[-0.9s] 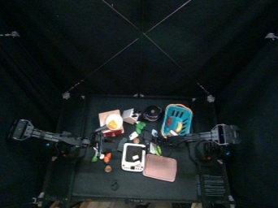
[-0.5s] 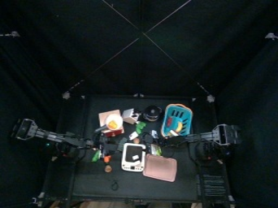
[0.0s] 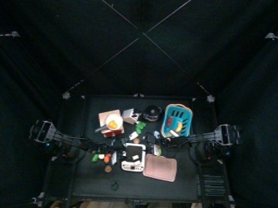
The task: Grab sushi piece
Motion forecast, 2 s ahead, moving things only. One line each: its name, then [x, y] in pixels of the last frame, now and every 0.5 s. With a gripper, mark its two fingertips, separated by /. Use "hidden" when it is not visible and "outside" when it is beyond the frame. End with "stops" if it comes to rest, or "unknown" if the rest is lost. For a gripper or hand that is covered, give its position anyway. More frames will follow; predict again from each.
robot's left gripper: [129, 152]/[129, 161] [133, 154]/[132, 163] [135, 152]/[135, 161] stops

